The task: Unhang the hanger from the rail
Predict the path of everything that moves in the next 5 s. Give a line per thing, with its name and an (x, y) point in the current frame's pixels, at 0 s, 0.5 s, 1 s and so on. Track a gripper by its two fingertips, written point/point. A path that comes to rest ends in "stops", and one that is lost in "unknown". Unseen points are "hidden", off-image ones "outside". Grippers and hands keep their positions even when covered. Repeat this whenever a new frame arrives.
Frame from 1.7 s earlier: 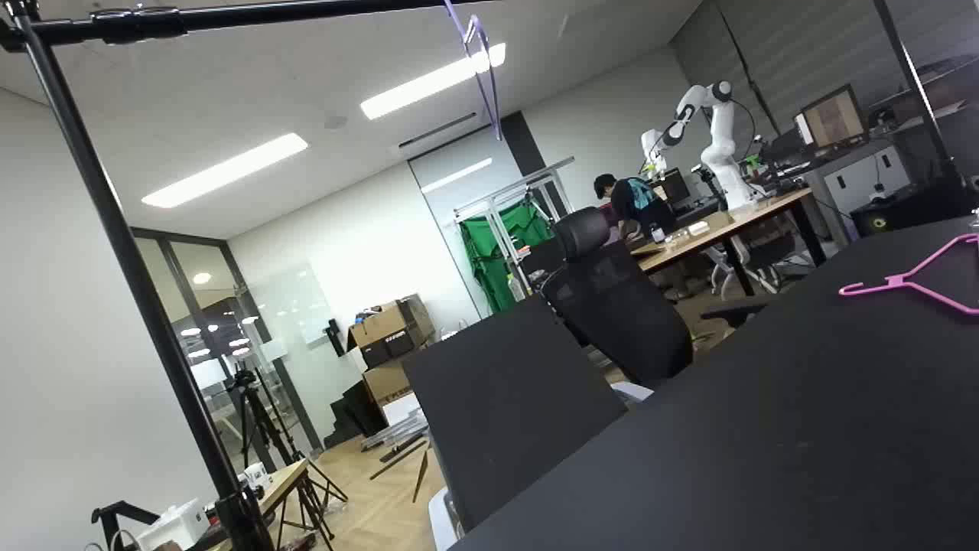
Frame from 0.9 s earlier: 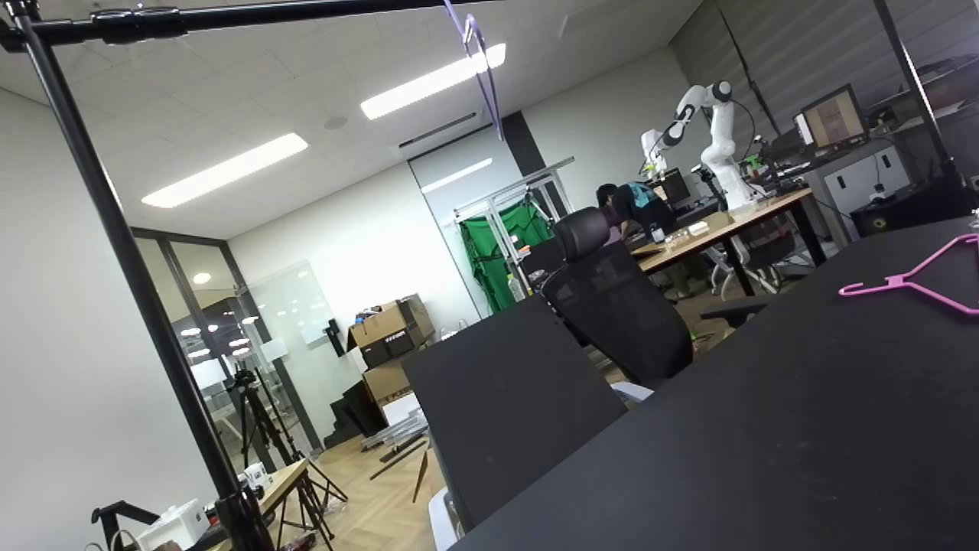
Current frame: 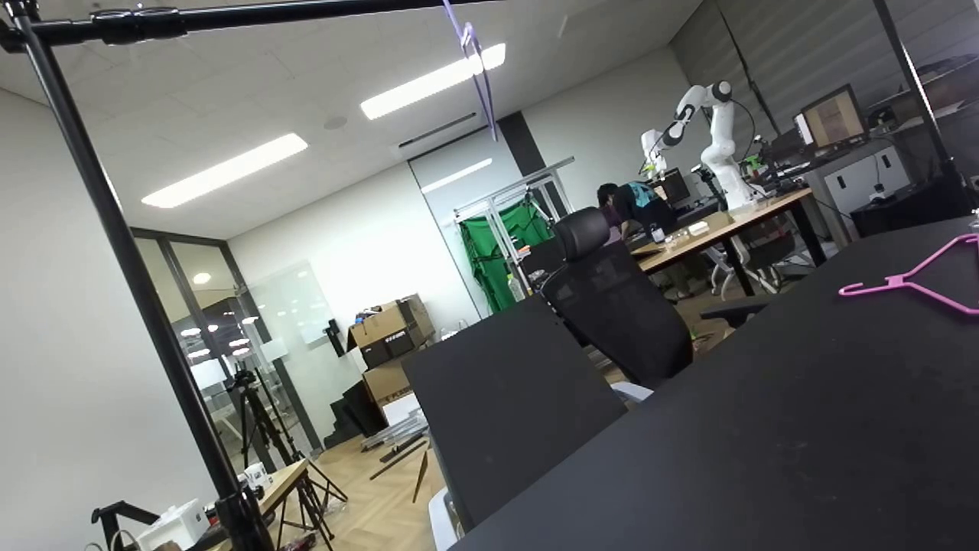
purple plastic hanger: (473, 55) (475, 55) (477, 54) (479, 56) (480, 58) (482, 57) (484, 57) (485, 57) (484, 56) (488, 56) (495, 51)
robot gripper: outside outside outside outside outside outside (472, 12)/(530, 28) (429, 7)/(487, 23) (456, 36)/(503, 11) (456, 47)/(485, 33) (463, 49)/(475, 43)

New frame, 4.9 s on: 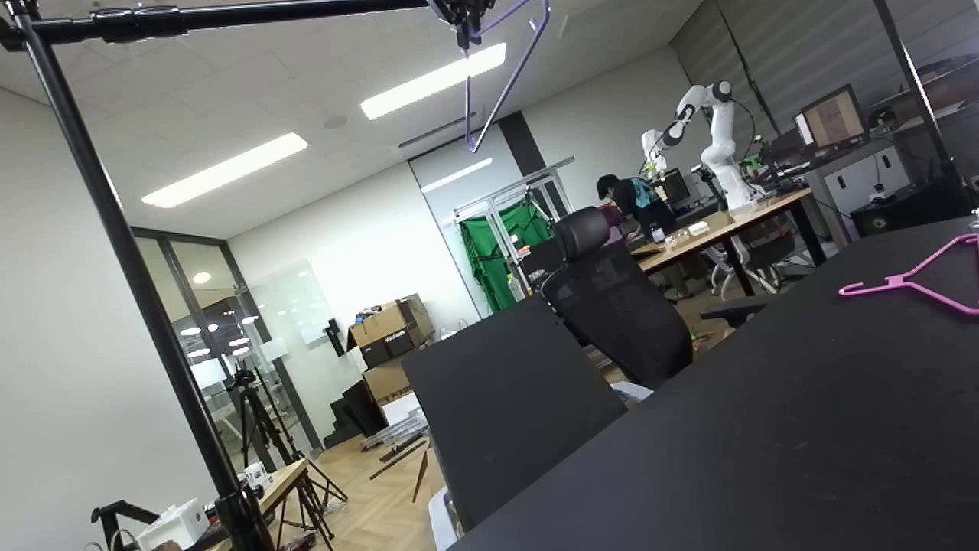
purple plastic hanger: (496, 51) (495, 52) (491, 52) (482, 45) (477, 34) (482, 26) (519, 33) (616, 65) (748, 121) (824, 154) (835, 160)
robot gripper: (463, 49)/(476, 43) (462, 48)/(471, 45) (457, 46)/(465, 44) (447, 38)/(455, 36) (443, 26)/(451, 24) (446, 11)/(455, 10) (484, 14)/(493, 13) (579, 56)/(588, 55) (697, 117)/(705, 115) (764, 154)/(772, 151) (773, 161)/(780, 158)

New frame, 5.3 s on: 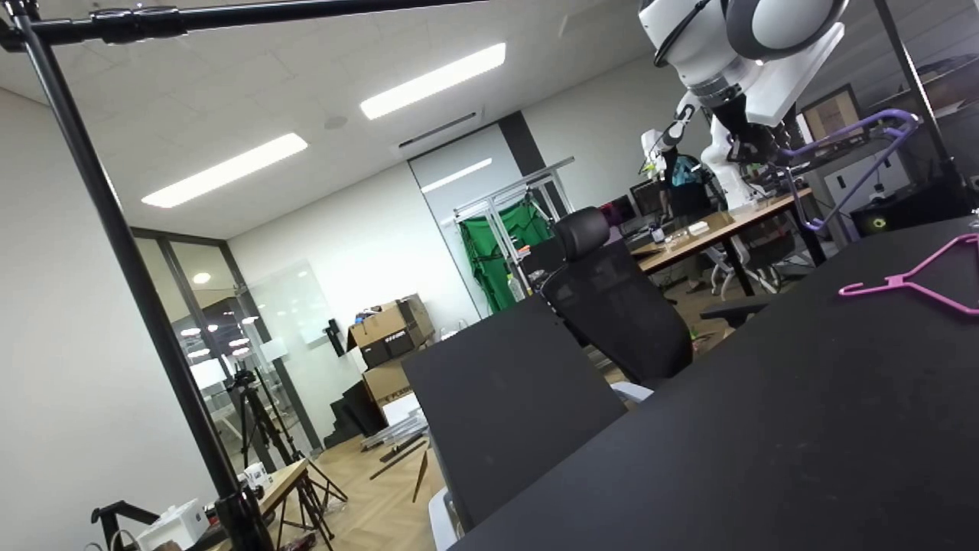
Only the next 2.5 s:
purple plastic hanger: (841, 164) (850, 242) (863, 286) (874, 308) (876, 317) (878, 334)
robot gripper: (777, 165)/(785, 162) (790, 226)/(797, 222) (796, 267)/(804, 262) (801, 285)/(809, 281) (791, 288)/(827, 283) (776, 281)/(827, 270)

